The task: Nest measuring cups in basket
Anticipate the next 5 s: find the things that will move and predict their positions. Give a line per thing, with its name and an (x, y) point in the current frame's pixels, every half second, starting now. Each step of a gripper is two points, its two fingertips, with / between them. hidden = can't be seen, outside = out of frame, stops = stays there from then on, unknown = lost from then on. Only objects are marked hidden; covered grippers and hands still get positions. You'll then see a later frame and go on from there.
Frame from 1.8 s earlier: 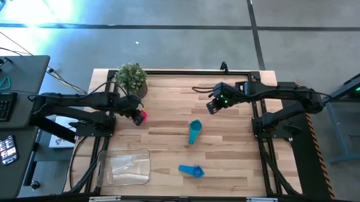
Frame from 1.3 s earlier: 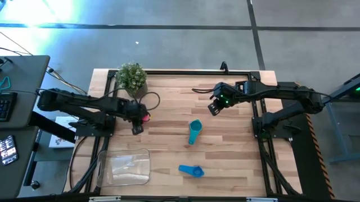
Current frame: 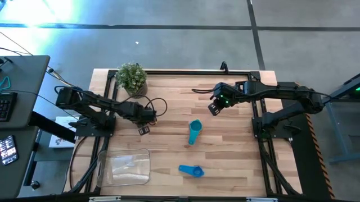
pink measuring cup: hidden (145, 121) (163, 118) (177, 116) (181, 112) (186, 114) (190, 122) (192, 128) stops
robot's left gripper: (143, 119)/(143, 121) (148, 121)/(148, 121) (172, 116)/(172, 116) (184, 114)/(184, 115) (187, 110)/(187, 110) (194, 111)/(194, 111) (197, 117)/(197, 117) (199, 124)/(199, 124) stops
robot's right gripper: (214, 104)/(216, 103) (214, 104)/(216, 103) (214, 103)/(216, 101) (215, 99)/(218, 98) (218, 93)/(221, 92) (223, 89)/(225, 88) (226, 87)/(229, 85) stops

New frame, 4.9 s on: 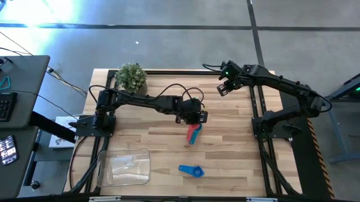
robot's left gripper: (200, 123)/(200, 123) (200, 124)/(200, 124) (200, 125)/(201, 125) (201, 125)/(203, 125) (194, 124)/(196, 124) (171, 118)/(173, 119) (175, 120)/(176, 121) (178, 123)/(180, 124) (181, 128)/(183, 129) (185, 136)/(186, 137) (189, 139)/(190, 140)

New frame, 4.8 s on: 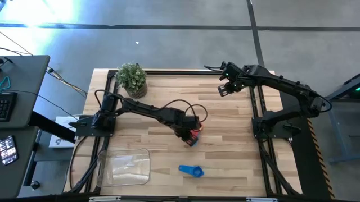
robot's left gripper: (187, 138)/(188, 139) (188, 139)/(189, 140) (184, 130)/(185, 131) (163, 111)/(164, 113) (144, 105)/(144, 107) (134, 100)/(134, 102) stops
robot's right gripper: (228, 89)/(231, 88) (226, 92)/(229, 91) (220, 110)/(222, 109) (213, 125)/(215, 124) (202, 137)/(204, 137) (199, 141)/(202, 141) (196, 143)/(198, 143) (194, 148)/(196, 148) (201, 168)/(204, 168) (204, 169)/(207, 169) (199, 165)/(201, 164)

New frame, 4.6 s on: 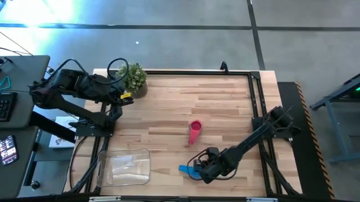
blue measuring cup: (192, 171) (192, 171) (192, 171) (191, 168) (189, 165) (187, 152) (188, 136) (194, 130) stops
robot's left gripper: (133, 99)/(133, 102) (133, 100)/(134, 102) (133, 99)/(134, 102) (133, 98)/(134, 100) (133, 98)/(134, 100) (133, 98)/(134, 100) (133, 98)/(134, 100) (134, 92)/(135, 93) (140, 94)/(141, 96) stops
robot's right gripper: (204, 169)/(206, 169) (199, 165)/(202, 165) (200, 167)/(202, 167) (200, 170)/(202, 169) (198, 170)/(198, 170) (195, 149)/(195, 149) (194, 128)/(194, 128) (197, 124)/(197, 124) (194, 121)/(194, 121) stops

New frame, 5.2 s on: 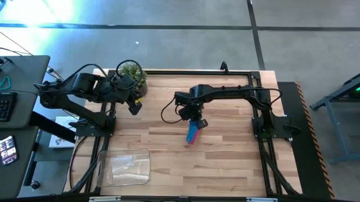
robot's left gripper: (140, 93)/(142, 95) (140, 92)/(141, 93) (140, 91)/(141, 93) (140, 91)/(141, 93) (140, 91)/(141, 92) (140, 91)/(141, 92) (140, 91)/(141, 92) (140, 91)/(141, 93) (135, 92)/(136, 94) (128, 91)/(129, 93) (127, 90)/(127, 92)
robot's right gripper: (193, 121)/(193, 121) (194, 123)/(194, 123) (194, 125)/(194, 125) (195, 125)/(194, 124) (194, 125)/(194, 124) (196, 125)/(194, 123) (199, 123)/(198, 121) (200, 133)/(201, 130) (199, 137)/(201, 134) (199, 139)/(202, 137) (198, 143)/(201, 141)

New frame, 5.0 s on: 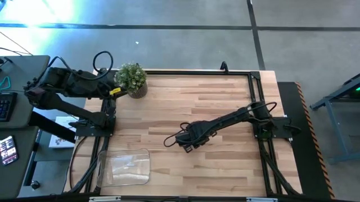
robot's left gripper: (127, 90)/(127, 92) (127, 90)/(127, 92) (123, 90)/(124, 92) (121, 89)/(121, 91) (121, 89)/(121, 91) (121, 89)/(121, 91) (122, 87)/(122, 89) (126, 85)/(127, 87) (135, 85)/(136, 86) (139, 84)/(140, 85) (141, 84)/(142, 85)
robot's right gripper: (198, 143)/(201, 141) (198, 144)/(200, 143) (201, 151)/(204, 150) (202, 136)/(205, 135) (214, 108)/(217, 107) (224, 102)/(227, 101) (240, 90)/(243, 89) (249, 85)/(252, 84) (257, 78)/(259, 77) (264, 76)/(266, 74) (260, 86)/(261, 84)

